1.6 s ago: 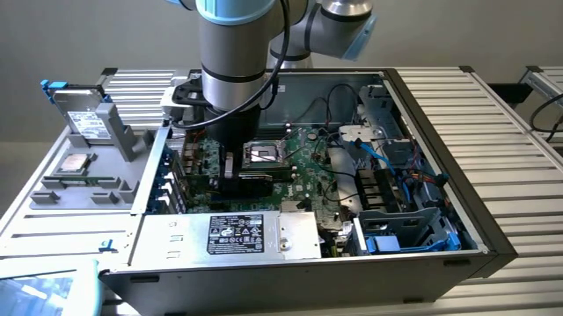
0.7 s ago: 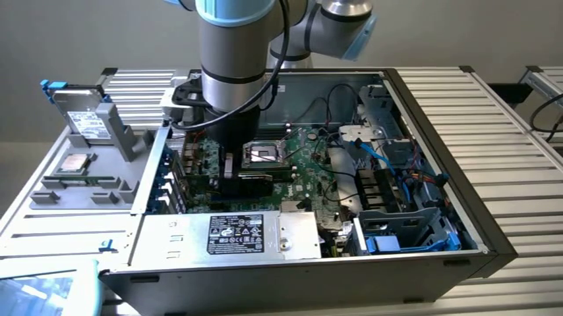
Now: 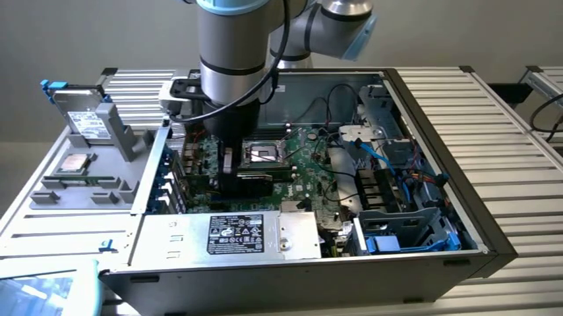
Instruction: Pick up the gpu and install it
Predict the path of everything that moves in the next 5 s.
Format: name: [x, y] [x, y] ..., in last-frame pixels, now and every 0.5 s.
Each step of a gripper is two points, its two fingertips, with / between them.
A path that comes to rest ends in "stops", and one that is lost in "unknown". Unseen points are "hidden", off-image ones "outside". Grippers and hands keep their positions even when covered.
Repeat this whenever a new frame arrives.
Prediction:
gripper: [231, 173]/[230, 188] [231, 170]/[229, 184] [230, 167]/[229, 182] [230, 166]/[228, 180] [228, 171]/[228, 176] [220, 172]/[220, 174] stops

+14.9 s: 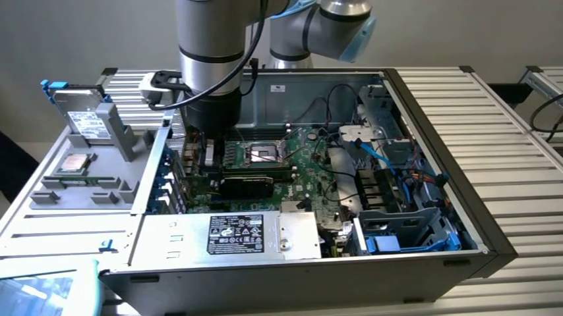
gripper: [216, 176]/[216, 178] [216, 177]/[216, 179] [215, 173]/[215, 174] [215, 170]/[215, 172] [223, 170]/[223, 171] [233, 169]/[233, 171] [243, 169]/[243, 170] [250, 168]/[250, 170] [256, 168]/[256, 170] stops

